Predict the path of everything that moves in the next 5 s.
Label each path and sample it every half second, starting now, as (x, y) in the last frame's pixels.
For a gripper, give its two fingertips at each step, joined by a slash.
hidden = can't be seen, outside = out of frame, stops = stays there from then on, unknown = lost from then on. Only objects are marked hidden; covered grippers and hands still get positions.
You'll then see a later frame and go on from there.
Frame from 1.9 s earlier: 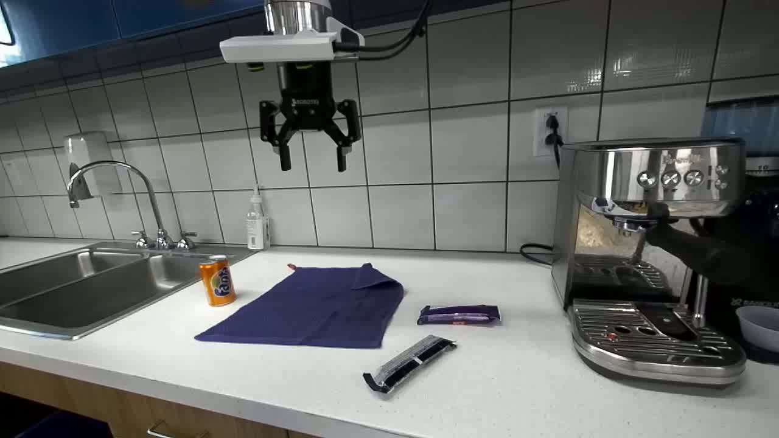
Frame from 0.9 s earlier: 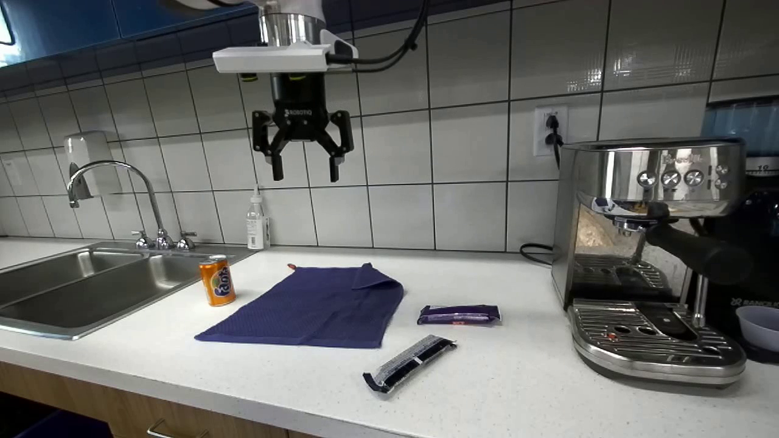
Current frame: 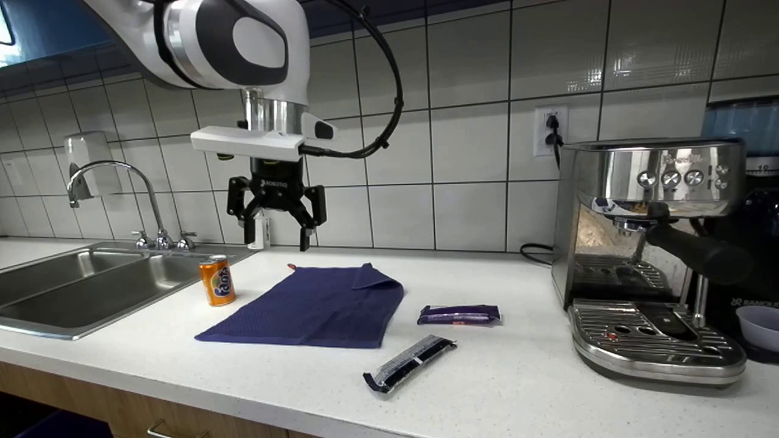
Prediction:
gripper: (304, 249)/(252, 244) (313, 275)/(268, 263) (340, 283)/(301, 268) (359, 285)/(324, 270) (361, 284)/(326, 270) (365, 289)/(331, 274) (375, 293)/(346, 275) (379, 290)/(354, 271) stops

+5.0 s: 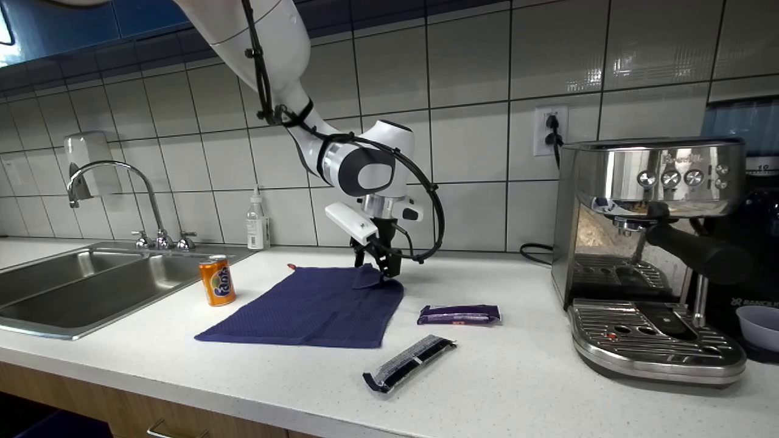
dark blue towel: (314, 305) (314, 305) (314, 307) (314, 307) (314, 307) (313, 305) (313, 305) (311, 306) (306, 307) (301, 307) (295, 308)
gripper: (383, 288)/(359, 269) (383, 288)/(361, 272) (375, 286)/(368, 280) (374, 283)/(374, 283) (382, 275)/(382, 275) (380, 264)/(379, 263) (365, 261)/(365, 261) (342, 263)/(341, 263) (320, 263)/(320, 262) (306, 256)/(305, 256) (286, 258)/(286, 258)

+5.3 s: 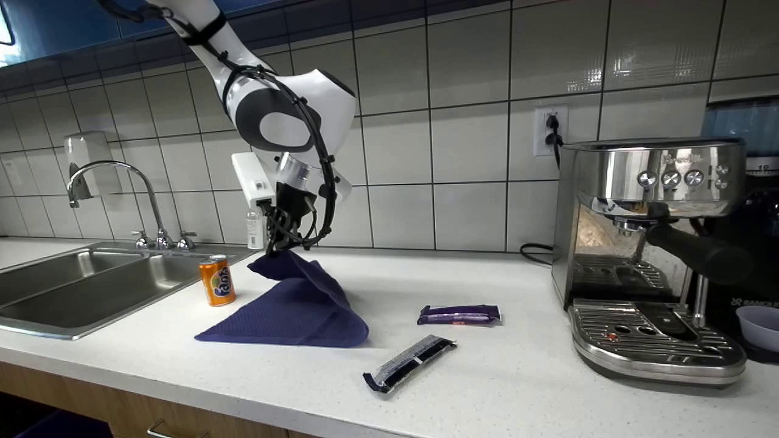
dark blue towel: (292, 308) (289, 309) (286, 310) (283, 311) (279, 312) stops
gripper: (273, 258)/(273, 257) (253, 267)/(253, 266) (243, 277)/(243, 276) (228, 283)/(227, 283) (218, 296)/(217, 295) (214, 308)/(214, 307) (212, 316)/(211, 316) (210, 329)/(205, 315) (216, 333)/(205, 301) (226, 330)/(213, 298) (267, 317)/(249, 288)

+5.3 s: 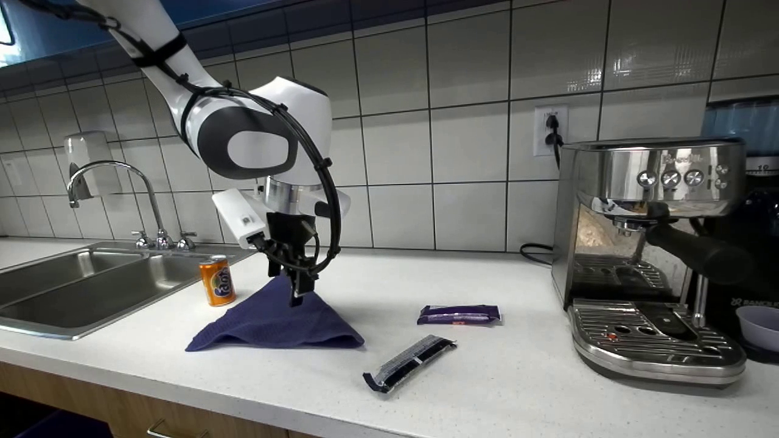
gripper: (296, 305)/(273, 278) (298, 305)/(275, 279) (300, 301)/(276, 276) (318, 275)/(285, 257) (324, 265)/(288, 252) (319, 257)/(283, 248) (304, 257)/(268, 250) (296, 256)/(261, 252) (293, 260)/(258, 259) (301, 261)/(267, 266) (303, 261)/(269, 266)

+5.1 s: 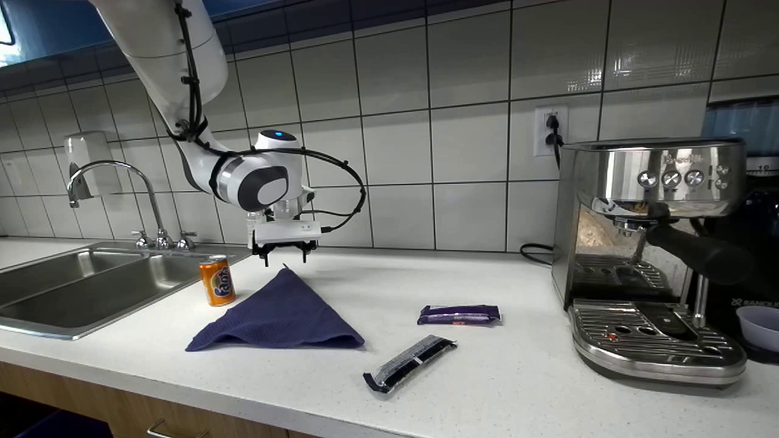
gripper: (303, 261)/(269, 266) (300, 267)/(266, 271) (305, 265)/(271, 272) (301, 267)/(266, 274) (297, 268)/(262, 276) (296, 268)/(261, 275) (296, 270)/(262, 277) (299, 271)/(265, 277) (297, 275)/(273, 278) (288, 275)/(285, 276) (288, 273)/(287, 274)

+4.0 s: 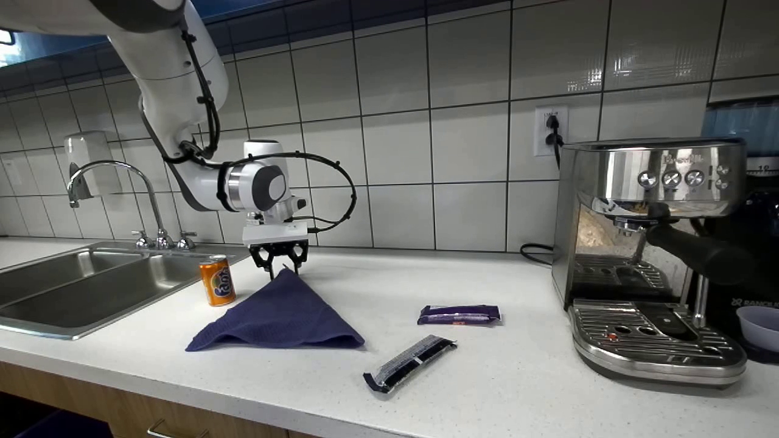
gripper: (297, 275)/(273, 278) (288, 275)/(285, 276) (288, 273)/(287, 274) (295, 265)/(294, 265) (294, 260)/(293, 260) (294, 257)/(293, 257) (289, 254)/(287, 254) (287, 261)/(286, 261) (296, 258)/(294, 258) (307, 259)/(305, 259) (312, 250)/(311, 250)

